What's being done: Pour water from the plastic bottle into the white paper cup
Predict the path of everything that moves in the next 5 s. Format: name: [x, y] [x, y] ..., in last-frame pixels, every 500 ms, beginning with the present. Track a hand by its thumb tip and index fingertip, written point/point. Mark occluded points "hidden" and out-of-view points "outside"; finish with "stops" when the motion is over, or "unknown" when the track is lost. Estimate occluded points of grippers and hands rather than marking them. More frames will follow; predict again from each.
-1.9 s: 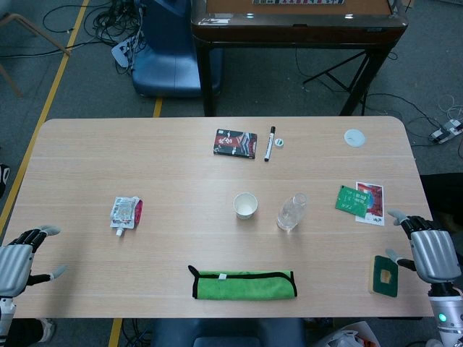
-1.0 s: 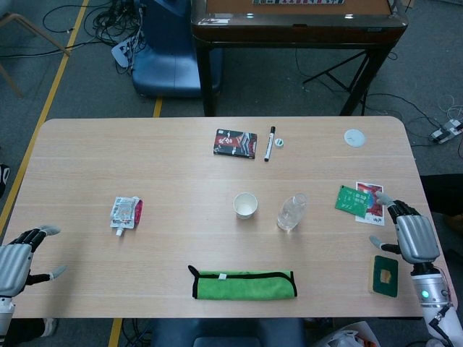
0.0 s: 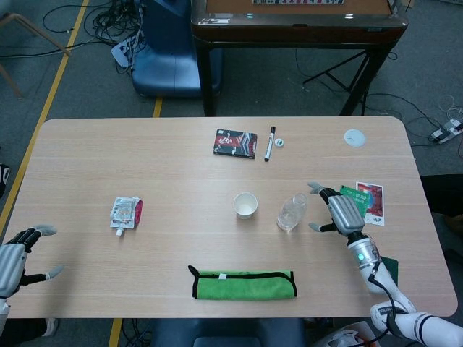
clear plastic bottle: [292, 213] [292, 213] [291, 213] [291, 213] [290, 213] [290, 213] [293, 214] [298, 208] [305, 197] [299, 189] [290, 188]
left hand: [62, 267]/[56, 231] [62, 266]/[56, 231] [61, 266]/[56, 231] [61, 266]/[56, 232] [61, 267]/[56, 232] [61, 267]/[55, 232] [61, 267]/[54, 233] [57, 267]/[51, 233] [55, 264]/[48, 232] [54, 263]/[47, 234] [54, 263]/[46, 237]
right hand: [310, 225]/[308, 184] [298, 228]/[296, 188] [291, 230]/[289, 191] [290, 231]/[287, 194] [289, 231]/[285, 197] [287, 231]/[286, 200] [287, 229]/[289, 201] [293, 223]/[293, 196] [304, 211]/[302, 183] [304, 202]/[300, 179] [297, 199]/[292, 180]

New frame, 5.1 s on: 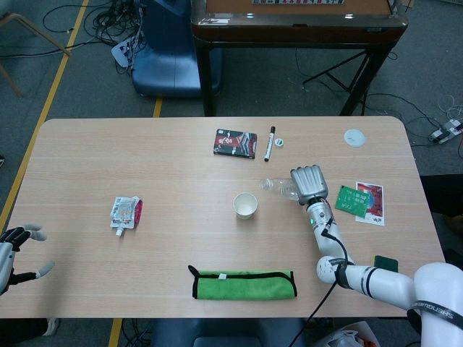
right hand: [296, 198]/[291, 180] [292, 198]/[287, 180] [292, 197]/[286, 179] [292, 198]/[286, 179] [292, 198]/[285, 179] [292, 198]/[285, 179] [293, 198]/[286, 179] [295, 197]/[287, 179] [294, 197]/[286, 179] [291, 197]/[283, 179] [289, 197]/[281, 179]

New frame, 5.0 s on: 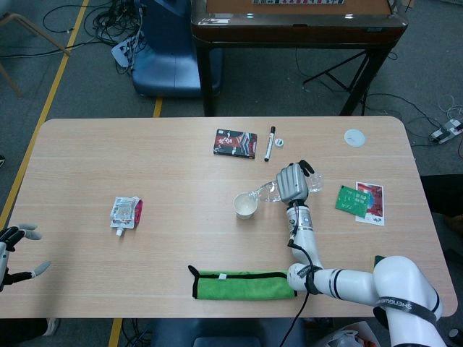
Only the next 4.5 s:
clear plastic bottle: [288, 188] [289, 188] [287, 190] [284, 190] [293, 194] [300, 197] stops
left hand: [49, 262]/[41, 237] [50, 262]/[41, 237] [50, 263]/[42, 237] [51, 263]/[43, 238] [53, 264]/[46, 239] [55, 265]/[48, 240] [56, 266]/[49, 240] [58, 267]/[52, 241] [66, 270]/[60, 244] [70, 271]/[64, 245]
right hand: [289, 197]/[281, 179] [289, 197]/[281, 179] [292, 199]/[285, 180] [292, 202]/[287, 179] [291, 207]/[290, 179] [294, 209]/[296, 184] [295, 213]/[298, 186] [305, 216]/[308, 175] [336, 228]/[338, 183] [381, 236]/[387, 189]

